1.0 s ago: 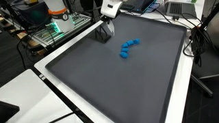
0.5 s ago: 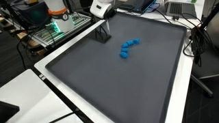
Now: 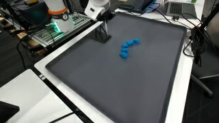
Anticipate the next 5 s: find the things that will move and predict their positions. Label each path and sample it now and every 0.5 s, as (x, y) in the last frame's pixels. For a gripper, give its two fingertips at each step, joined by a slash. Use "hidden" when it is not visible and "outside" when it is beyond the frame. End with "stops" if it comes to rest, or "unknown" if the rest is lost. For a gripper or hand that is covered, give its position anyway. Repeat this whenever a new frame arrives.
white dough scraper: (106, 28) (106, 30) (105, 32) (104, 33) (104, 33) (103, 33) (103, 33) (103, 34) (103, 35) stops
gripper: (105, 22)/(106, 22) (106, 26)/(106, 26) (106, 28)/(106, 28) (106, 29)/(107, 29) (106, 29)/(106, 29) (105, 29)/(105, 29) (104, 30)/(105, 30) (105, 30)/(106, 30) (105, 32)/(105, 32) stops

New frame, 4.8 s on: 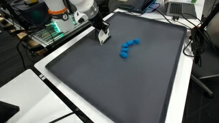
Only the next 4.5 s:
gripper: (106, 33)/(106, 33) (106, 33)/(106, 33) (106, 33)/(107, 33) (106, 33)/(107, 33) (104, 33)/(108, 34) (99, 32)/(109, 34) (98, 31)/(109, 33) (97, 25)/(108, 28) (93, 18)/(106, 21) (98, 7)/(113, 7)

